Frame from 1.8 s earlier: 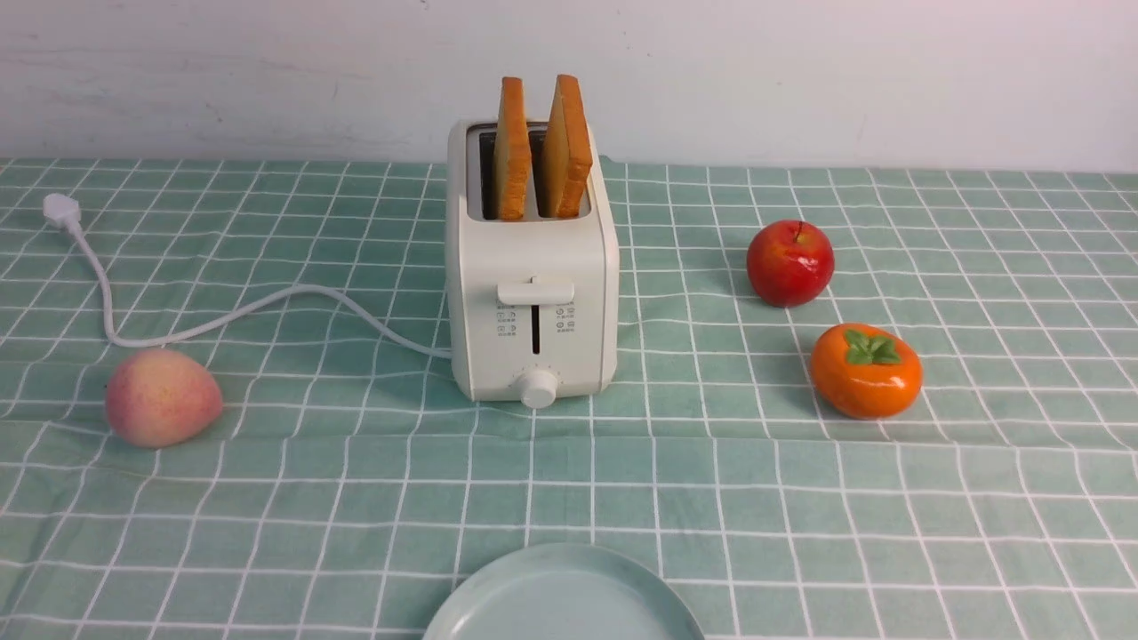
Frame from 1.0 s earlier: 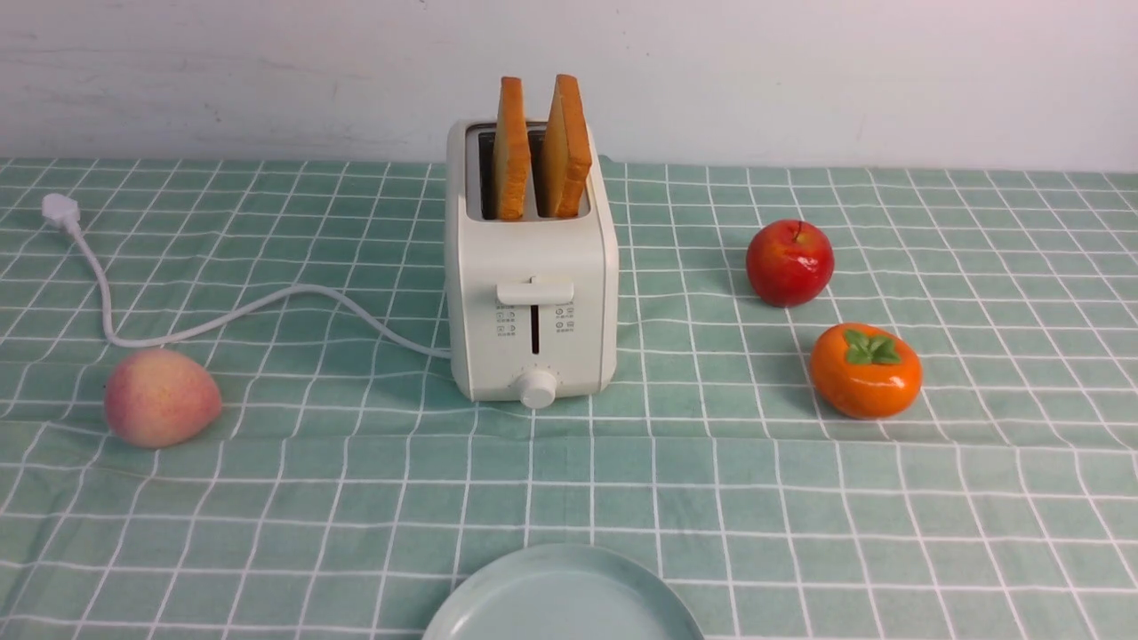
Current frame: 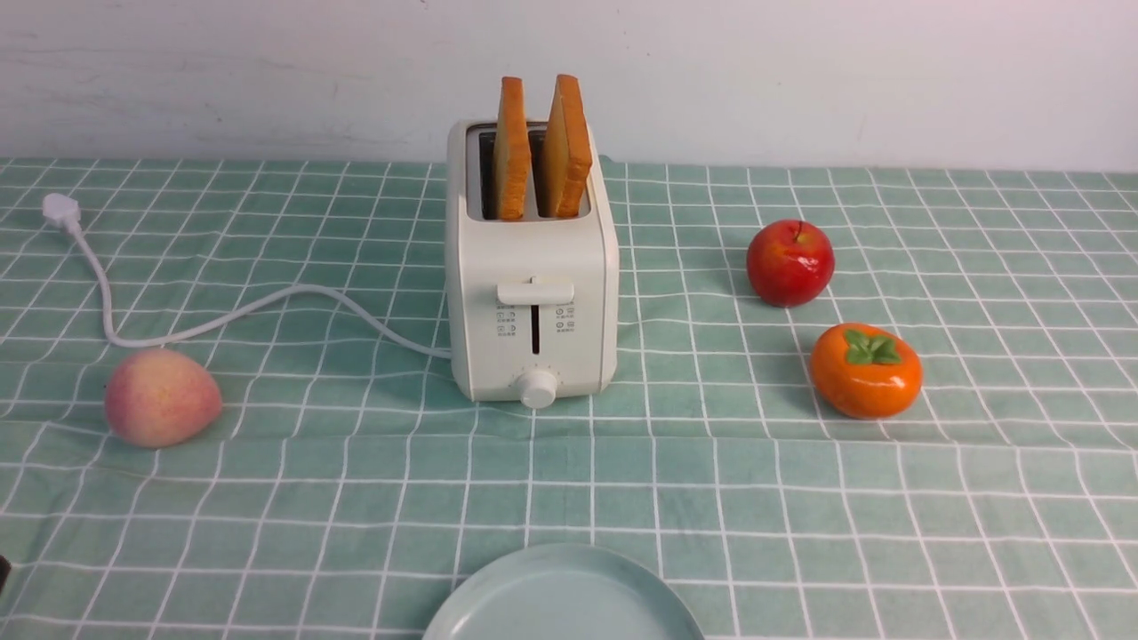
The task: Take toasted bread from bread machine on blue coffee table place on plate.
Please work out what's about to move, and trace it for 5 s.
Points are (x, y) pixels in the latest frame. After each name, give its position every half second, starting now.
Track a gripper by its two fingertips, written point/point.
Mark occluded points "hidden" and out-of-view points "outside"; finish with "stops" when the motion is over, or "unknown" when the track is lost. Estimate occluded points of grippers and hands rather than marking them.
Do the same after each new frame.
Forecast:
toasted bread slice: (565, 155) (565, 155) (565, 155) (565, 155) (565, 155) (565, 144) (676, 98) (769, 170) (583, 461) (522, 603) (556, 621)
robot's left gripper: outside outside outside (176, 384)/(222, 372) (347, 460)/(392, 462) (341, 480)/(387, 482) (343, 473)/(389, 476) (349, 458)/(395, 460) stops
robot's right gripper: outside outside outside (870, 255)/(909, 260) (604, 126)/(651, 133) (555, 172)/(593, 176) (618, 49)/(638, 50) (862, 107)/(886, 101) (630, 555)/(646, 554) (556, 608)/(569, 609) (589, 632)/(621, 629)

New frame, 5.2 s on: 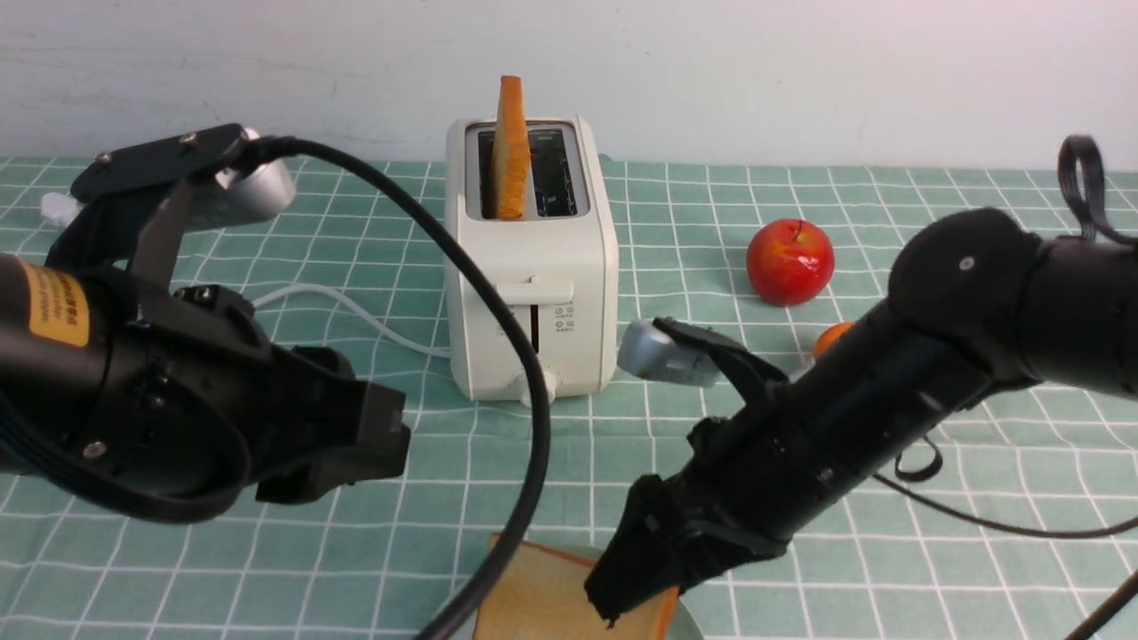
toasted bread slice: (573, 622) (592, 629) (592, 629) (592, 629) (592, 629) (592, 629) (592, 629) (614, 632) stops
toasted bread slice: (512, 156) (512, 156) (512, 156) (502, 155) (493, 153) (496, 273) (509, 473) (590, 557) (584, 600) stops
robot's left gripper: (351, 452)/(397, 454) (450, 361)/(491, 362) (522, 103)/(564, 105) (485, 104)/(538, 94) (494, 148)/(542, 145) outside (472, 369)/(485, 368) (558, 552)/(575, 544) (438, 471)/(530, 469) (309, 568)/(330, 568) outside
robot's right gripper: (594, 607)/(644, 590) (753, 363)/(828, 332) (907, 341)/(1003, 315) (941, 361)/(1039, 332) (941, 361)/(1039, 332) (955, 355)/(1055, 324) (930, 311)/(1029, 282) (911, 303)/(1008, 276) (911, 323)/(986, 300) (955, 286)/(955, 286) (1085, 476)/(1085, 476)

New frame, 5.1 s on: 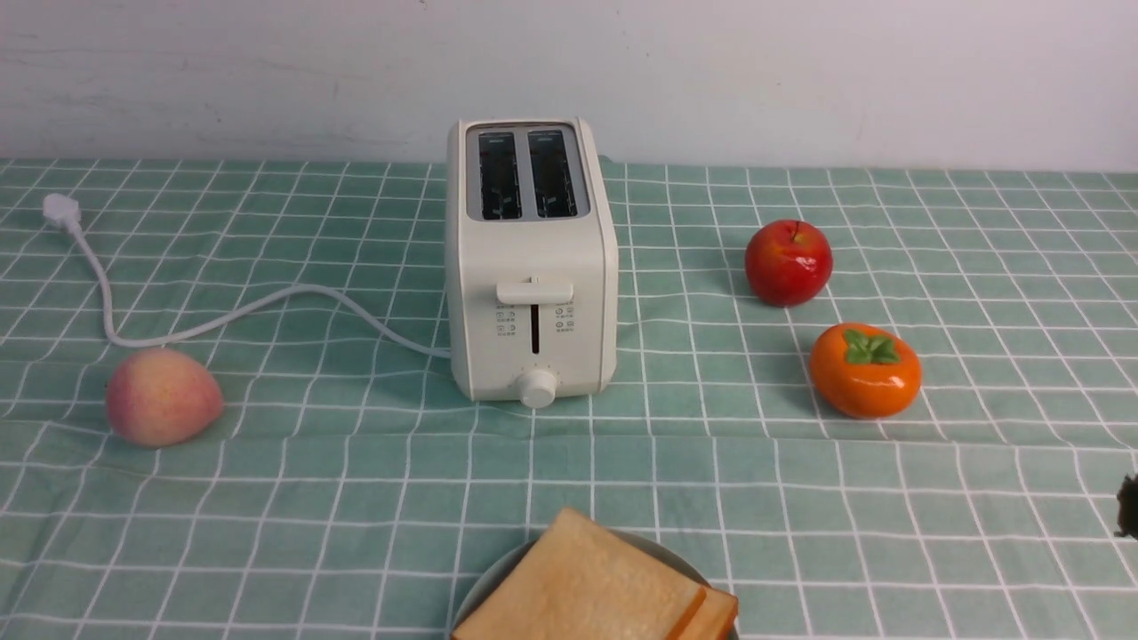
robot's right gripper: (1122, 506)/(1122, 506) outside outside outside outside outside outside outside outside outside outside

